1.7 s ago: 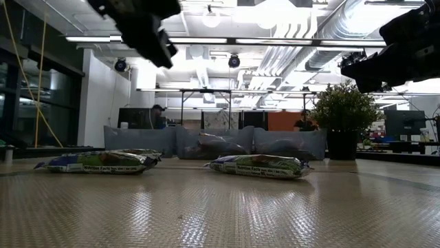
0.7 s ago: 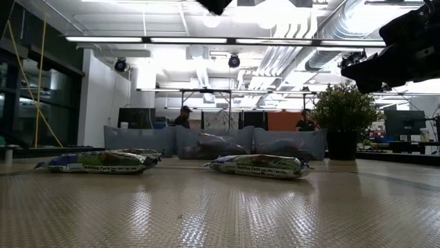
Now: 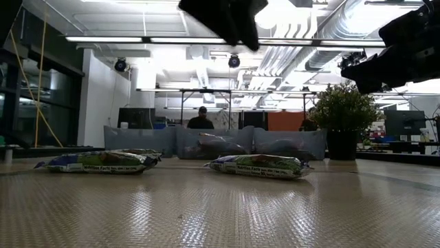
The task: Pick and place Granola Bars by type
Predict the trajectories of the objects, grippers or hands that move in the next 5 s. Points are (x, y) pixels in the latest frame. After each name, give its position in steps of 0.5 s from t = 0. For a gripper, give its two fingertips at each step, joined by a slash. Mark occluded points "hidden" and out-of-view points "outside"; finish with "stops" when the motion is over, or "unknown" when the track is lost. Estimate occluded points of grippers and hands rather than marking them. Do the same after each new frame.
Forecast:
green granola bar: (259, 167) (259, 167) (259, 167) (259, 167) (259, 167) (259, 167) (259, 167) (259, 167) (258, 166) (265, 157) (275, 135)
robot's left gripper: (250, 51)/(231, 46) (254, 104)/(225, 104) (258, 126)/(232, 126) (256, 147)/(231, 149) (248, 162)/(221, 166) (247, 163)/(220, 166) (248, 178)/(219, 183) (249, 179)/(225, 184) (245, 180)/(233, 183) (242, 177)/(237, 179) (264, 144)/(260, 145)

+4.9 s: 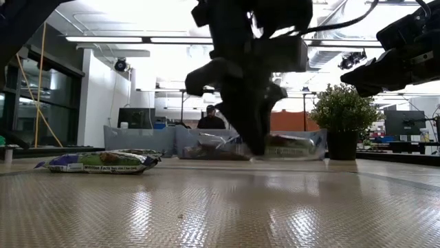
green granola bar: (275, 146) (275, 89) (275, 32) hidden hidden hidden (141, 2) (146, 56) (142, 99) (136, 122) (137, 134)
robot's left gripper: (260, 152)/(255, 153) (284, 91)/(282, 89) (287, 26)/(286, 20) outside outside outside outside (147, 63)/(148, 62) (140, 103)/(140, 102) (136, 124)/(135, 124) (136, 136)/(135, 137)

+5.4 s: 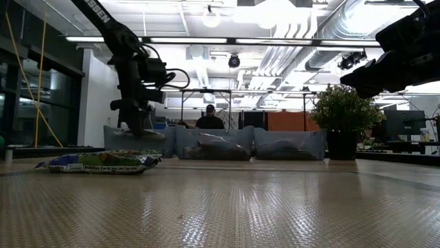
green granola bar: (142, 135) (140, 151) stops
robot's left gripper: (141, 137)/(140, 137) (139, 137)/(135, 138) (145, 111)/(145, 112) (159, 69)/(160, 59) (142, 71)/(142, 60) (133, 76)/(135, 70) (115, 93)/(119, 87) (119, 110)/(122, 104) (112, 133)/(114, 128) (116, 134)/(121, 128) (110, 157)/(112, 161)

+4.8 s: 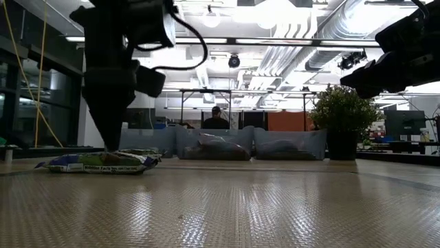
green granola bar: (117, 158) (117, 158) (117, 158) (119, 158) (122, 157) (126, 157) (131, 158) (135, 159) stops
robot's left gripper: (113, 147)/(116, 148) (109, 168)/(111, 172) (108, 170)/(109, 174) (108, 171)/(109, 173) (109, 170)/(110, 172) (130, 154)/(132, 152) (135, 150)/(136, 150) (136, 151)/(138, 152) (127, 171)/(129, 175) stops

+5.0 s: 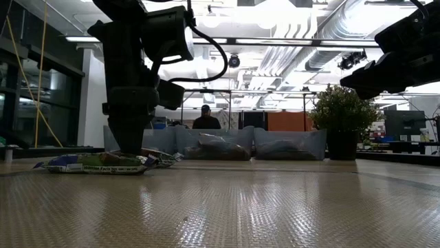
green granola bar: (135, 158) (137, 154) (163, 121) (179, 58) (158, 10) (121, 2) (128, 21) (134, 65) (136, 107) (138, 121) (139, 135)
robot's left gripper: (128, 173)/(129, 175) (135, 160)/(136, 161) (161, 138)/(162, 138) (187, 61)/(188, 59) outside outside (125, 16)/(128, 16) (142, 78)/(144, 78) (136, 109)/(135, 109) (132, 127)/(131, 127) (144, 135)/(142, 135)

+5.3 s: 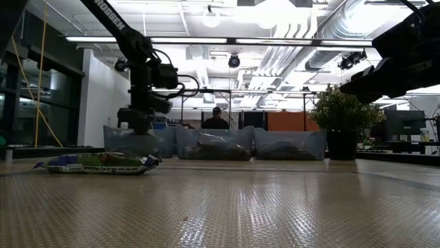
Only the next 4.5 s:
robot's left gripper: (143, 138)/(142, 139) (144, 138)/(142, 139) (147, 130)/(143, 135) (170, 88)/(170, 89) (175, 37)/(174, 30) outside outside outside outside (116, 33)/(100, 13)

